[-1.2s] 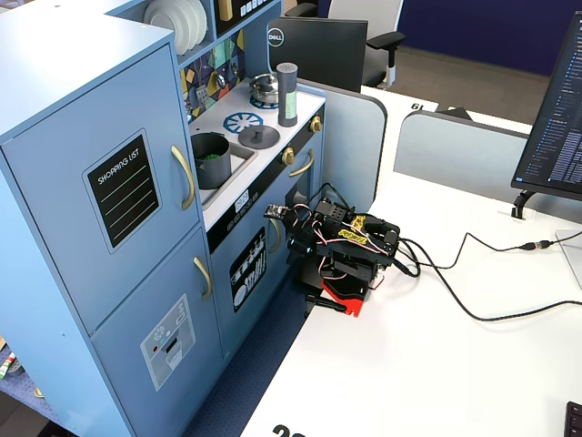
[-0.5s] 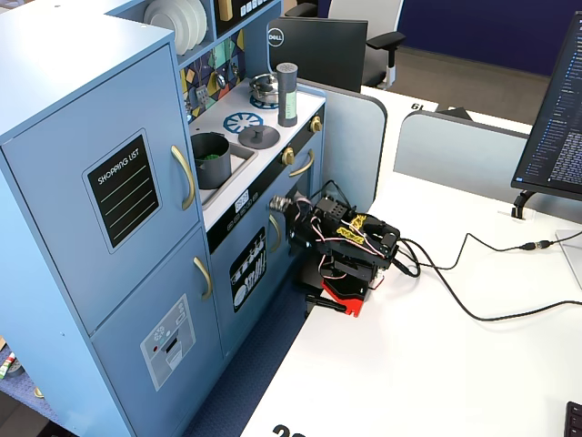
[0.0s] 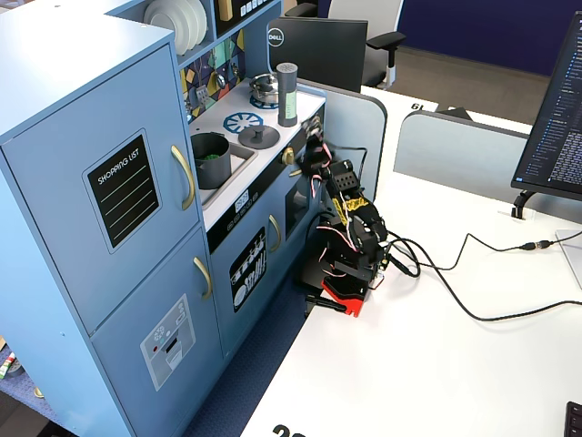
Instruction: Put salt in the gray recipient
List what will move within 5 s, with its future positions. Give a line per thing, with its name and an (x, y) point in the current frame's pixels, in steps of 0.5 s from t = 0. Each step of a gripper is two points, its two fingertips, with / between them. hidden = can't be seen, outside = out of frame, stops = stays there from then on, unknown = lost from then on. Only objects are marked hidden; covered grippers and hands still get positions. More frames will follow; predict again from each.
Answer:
gray salt shaker: (287, 95) (287, 95) (287, 95) (287, 95) (281, 93) (262, 76) (222, 105) (217, 113) (213, 120) (208, 128) (206, 120)
black robot gripper: (293, 161)/(299, 164) (279, 116)/(298, 118) (268, 105)/(296, 102) (265, 96)/(293, 92) (266, 87)/(286, 87) (249, 61)/(266, 72) (210, 89)/(216, 108) (204, 96)/(209, 117) (198, 103)/(201, 127) (192, 109)/(193, 136) (186, 100)/(190, 127)

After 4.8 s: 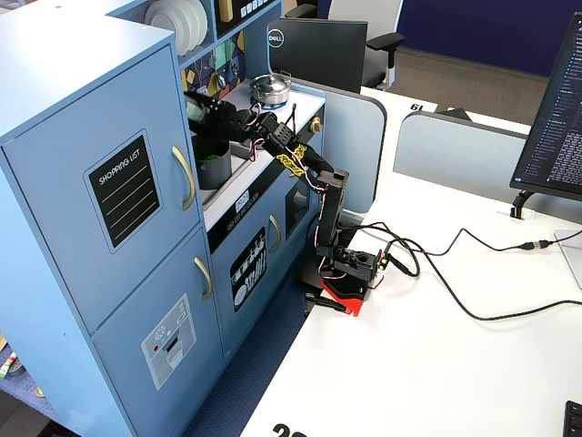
gray salt shaker: (206, 116) (206, 127) (218, 98) (275, 81) (285, 87) (285, 94) stops
black robot gripper: (185, 93)/(189, 123) (187, 110)/(190, 134) (206, 84)/(216, 100) (261, 75)/(280, 77) (270, 82)/(291, 82) (270, 89)/(291, 88) (267, 96)/(294, 92) (269, 141)/(291, 139) (272, 196)/(287, 196) (275, 251)/(283, 253) (282, 257)/(287, 259)

